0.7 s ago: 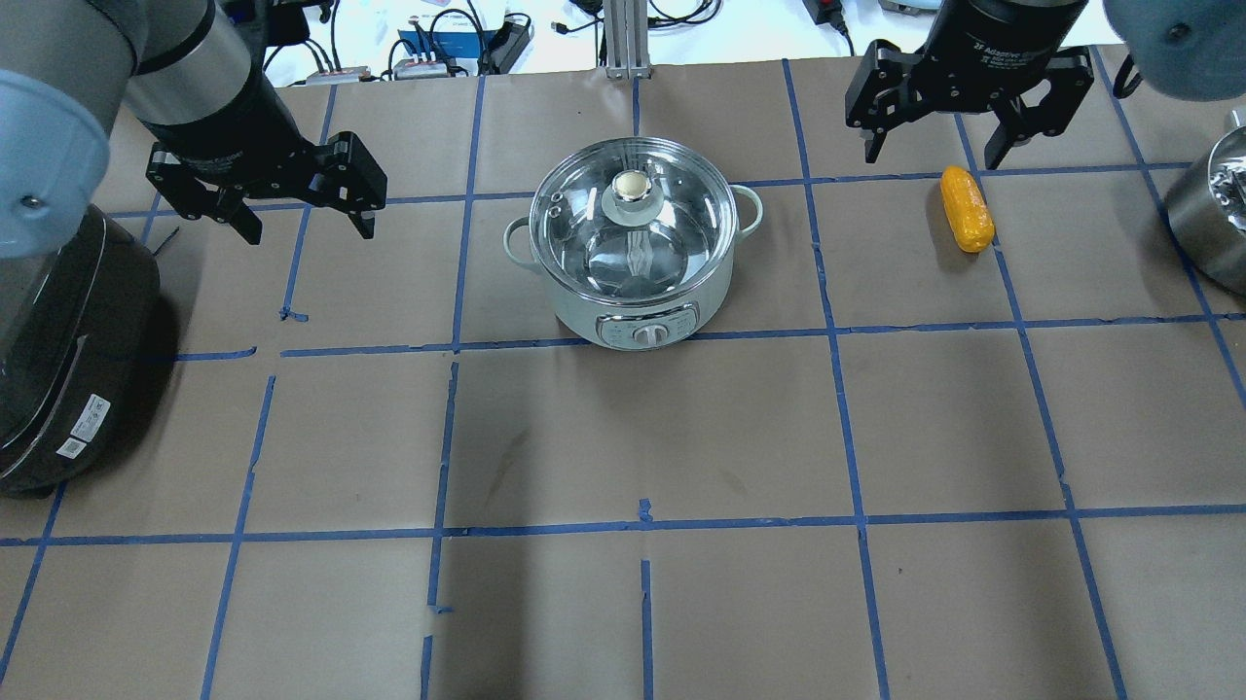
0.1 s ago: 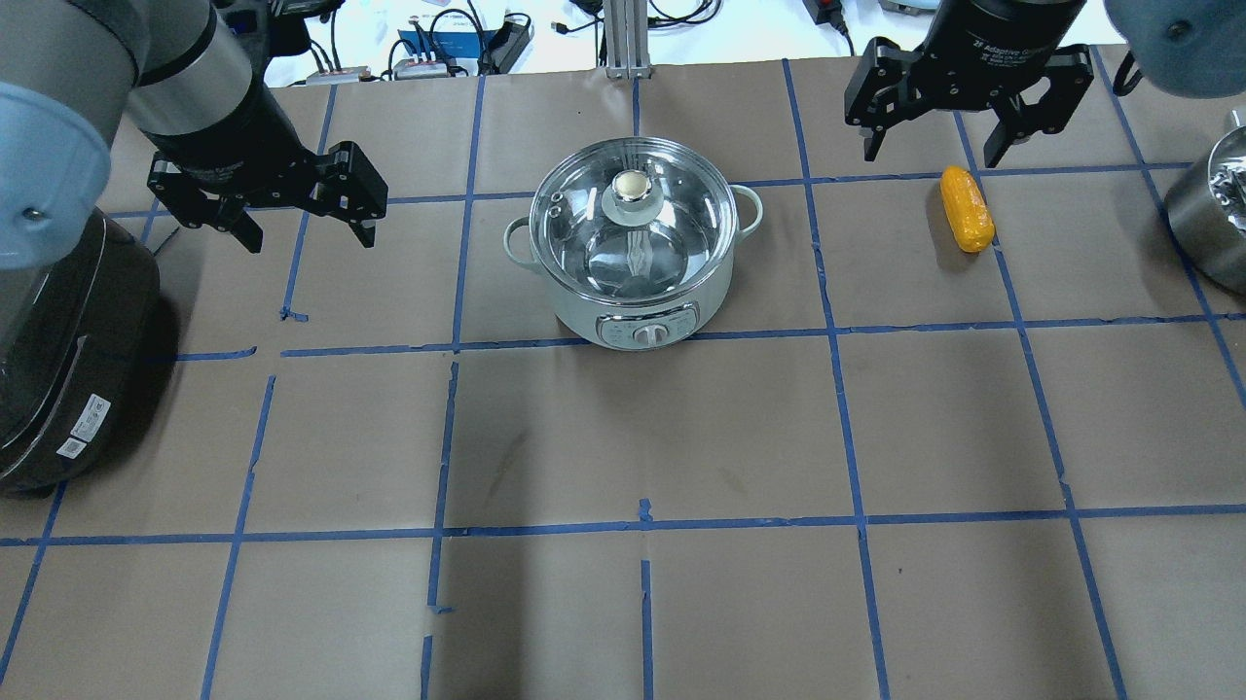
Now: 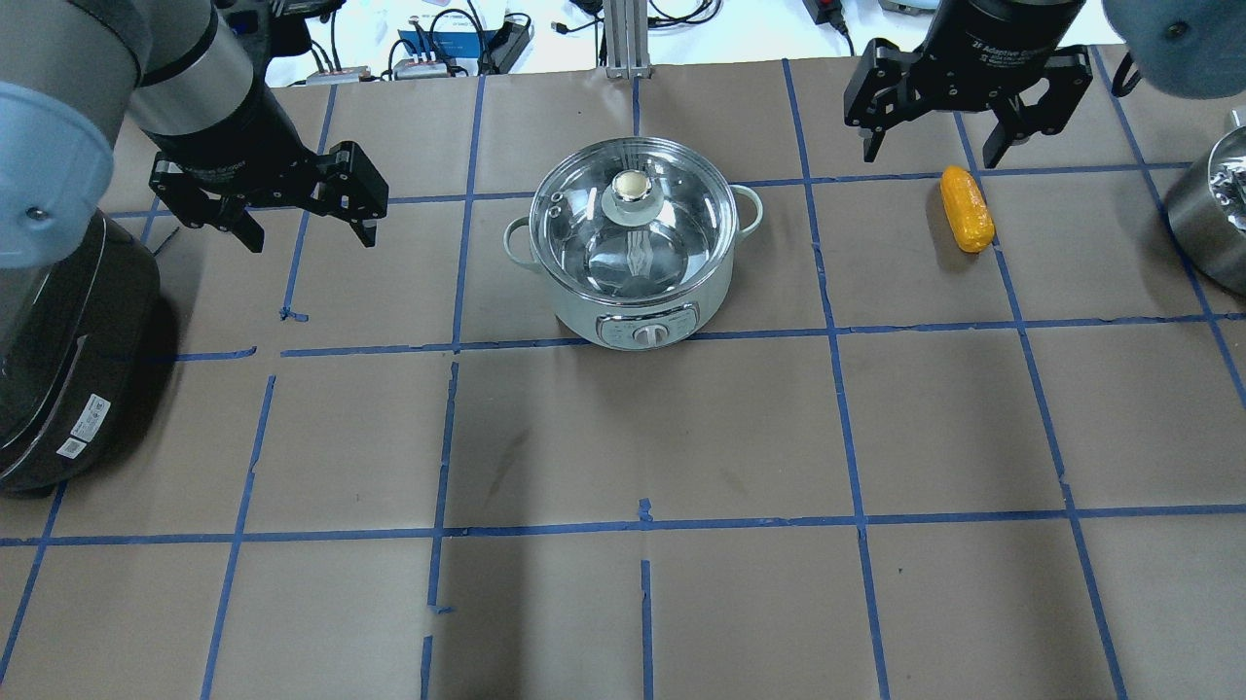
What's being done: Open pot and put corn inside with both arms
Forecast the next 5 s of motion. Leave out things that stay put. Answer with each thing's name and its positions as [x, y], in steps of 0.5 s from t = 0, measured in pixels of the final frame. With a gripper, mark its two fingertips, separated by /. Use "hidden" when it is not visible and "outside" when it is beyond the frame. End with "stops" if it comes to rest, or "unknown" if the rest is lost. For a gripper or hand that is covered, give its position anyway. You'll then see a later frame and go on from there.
glass pot lid: [633, 218] [633, 218] [633, 218] [633, 218] [633, 218] [633, 218] [633, 218] [636, 217] [623, 198] [548, 155] [422, 145]
yellow corn cob: [966, 208] [966, 208] [966, 208] [966, 208] [966, 208] [966, 208] [966, 206] [971, 179] [920, 146] [798, 155] [688, 201]
robot's left gripper: [267, 245]/[369, 239] [282, 245]/[382, 238] [355, 203]/[448, 194] [529, 146]/[615, 137] [596, 169]/[676, 159] [602, 181]/[680, 172] [603, 188]/[679, 180] [607, 198]/[672, 192] [615, 188]/[656, 184] [538, 129]/[583, 124] [361, 102]/[405, 95]
robot's right gripper: [872, 154]/[981, 160] [875, 151]/[983, 157] [917, 111]/[1021, 114] [993, 118]/[1080, 115] [969, 164]/[1038, 162] [935, 196]/[991, 196] [939, 212]/[974, 212] [958, 177]/[985, 176] [916, 129]/[949, 128] [782, 148]/[815, 147] [651, 200]/[681, 199]

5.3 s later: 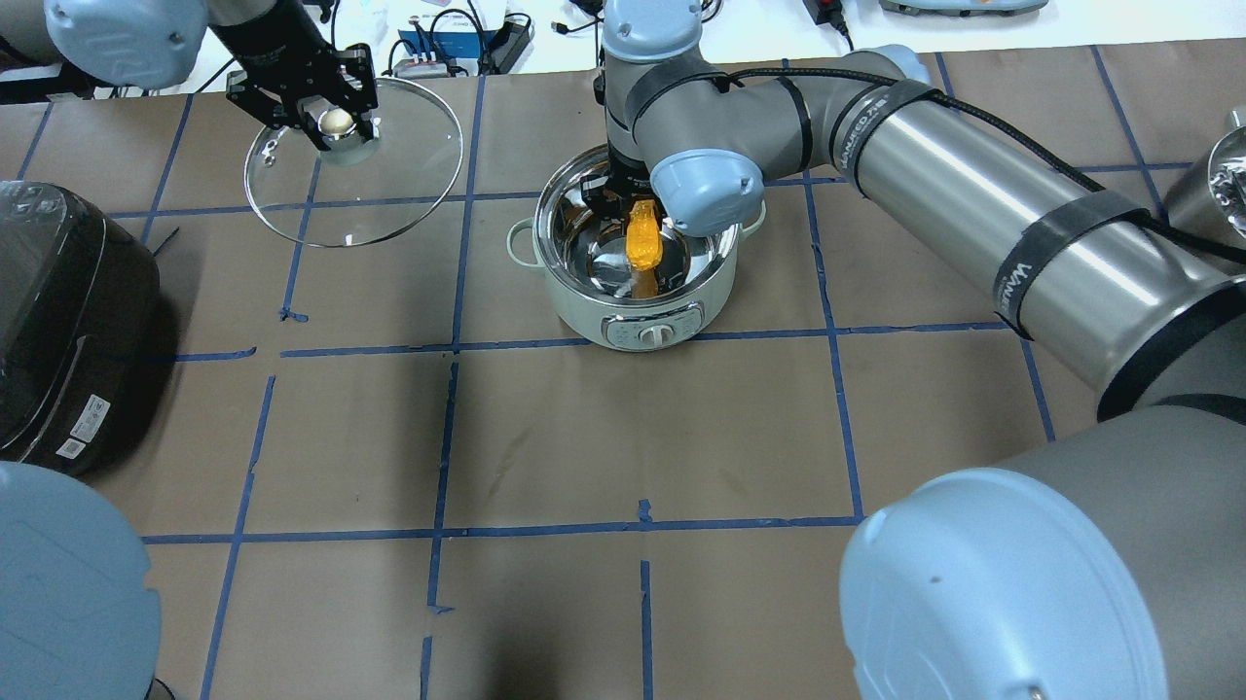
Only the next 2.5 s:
glass pot lid: [354, 161] [376, 205] [374, 226] [374, 235] [378, 244] [380, 247]
yellow corn cob: [642, 229] [637, 254] stops
robot's left gripper: [328, 141]/[369, 132] [354, 191]/[391, 183] [354, 216]/[389, 208] [352, 223]/[385, 216] [326, 204]/[387, 191] [305, 175]/[379, 160]
robot's right gripper: [629, 226]/[658, 223] [624, 255]/[651, 252] [614, 231]/[679, 224] [727, 157]/[820, 158] [828, 198]/[921, 202] [826, 202]/[932, 208]

